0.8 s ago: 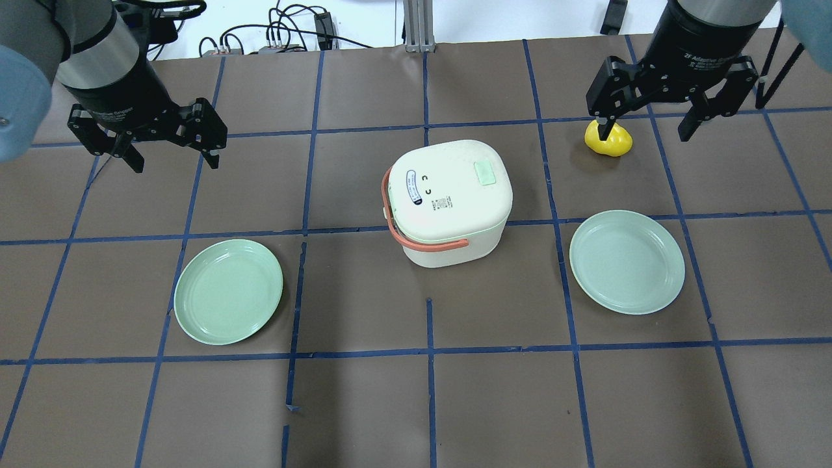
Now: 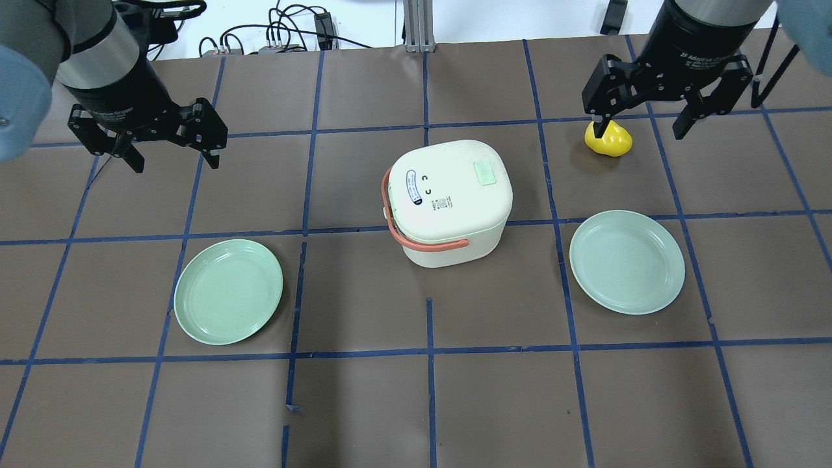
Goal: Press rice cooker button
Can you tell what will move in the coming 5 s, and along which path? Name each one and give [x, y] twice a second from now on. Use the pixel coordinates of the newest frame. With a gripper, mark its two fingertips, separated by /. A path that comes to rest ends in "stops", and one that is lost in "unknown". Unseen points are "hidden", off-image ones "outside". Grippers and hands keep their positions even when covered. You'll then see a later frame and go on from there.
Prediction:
robot's right gripper: [600, 132]/[674, 133] [554, 133]/[626, 133] [494, 149]/[524, 150] [487, 150]/[489, 150] [486, 154]/[487, 154] [484, 155]/[486, 155] [485, 159]/[487, 159] [486, 159]/[488, 159] [485, 160]/[487, 160] [485, 170]/[487, 170] [486, 161]/[489, 161]

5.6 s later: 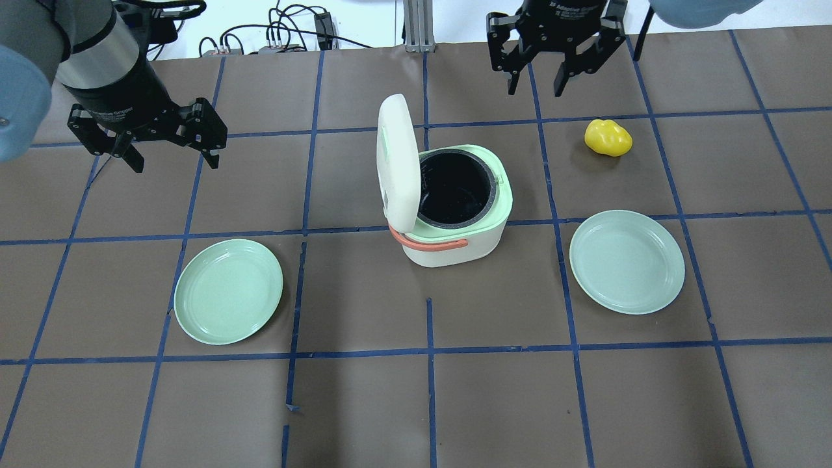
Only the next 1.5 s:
robot's right gripper: [518, 92]/[546, 93] [563, 94]/[639, 89] [588, 102]/[662, 96] [589, 116]/[661, 109]

